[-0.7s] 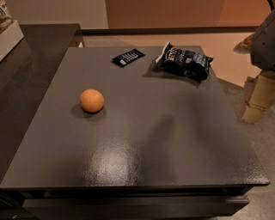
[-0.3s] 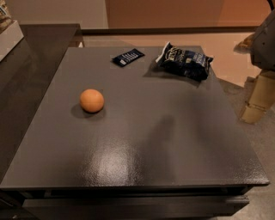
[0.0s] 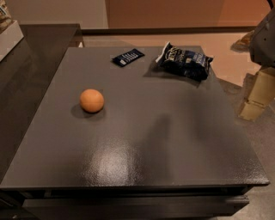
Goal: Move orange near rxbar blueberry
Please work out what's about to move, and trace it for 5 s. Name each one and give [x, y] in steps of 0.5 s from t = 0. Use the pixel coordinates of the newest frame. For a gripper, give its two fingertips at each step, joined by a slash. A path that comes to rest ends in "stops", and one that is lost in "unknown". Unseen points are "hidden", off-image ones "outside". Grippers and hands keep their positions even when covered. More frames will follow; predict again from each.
orange: [92, 101] [92, 101] [92, 101] [92, 101] [92, 101] [92, 101] [92, 101] [92, 101] [92, 101] [94, 100] [98, 96]
robot gripper: [241, 120]/[232, 48] [210, 118]/[201, 49] [177, 120]/[169, 52] [146, 122]/[143, 55] [124, 122]/[128, 61] [110, 124]/[118, 67] [97, 125]/[110, 72] [88, 128]/[103, 78] [81, 129]/[97, 82] [81, 123]/[94, 87] [90, 111]/[97, 88]

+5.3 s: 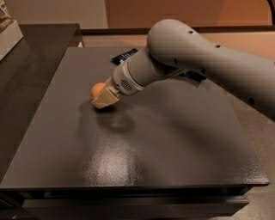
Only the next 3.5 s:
orange: [101, 94] [116, 83] [130, 72] [135, 66] [136, 60] [133, 60] [128, 62] [128, 64]
robot gripper: [95, 104]/[99, 89] [108, 92]/[113, 78] [122, 81]/[127, 68] [127, 74]/[131, 62] [128, 68]/[132, 56] [125, 68]/[130, 56] [120, 70]/[125, 59] [115, 76]/[125, 56]

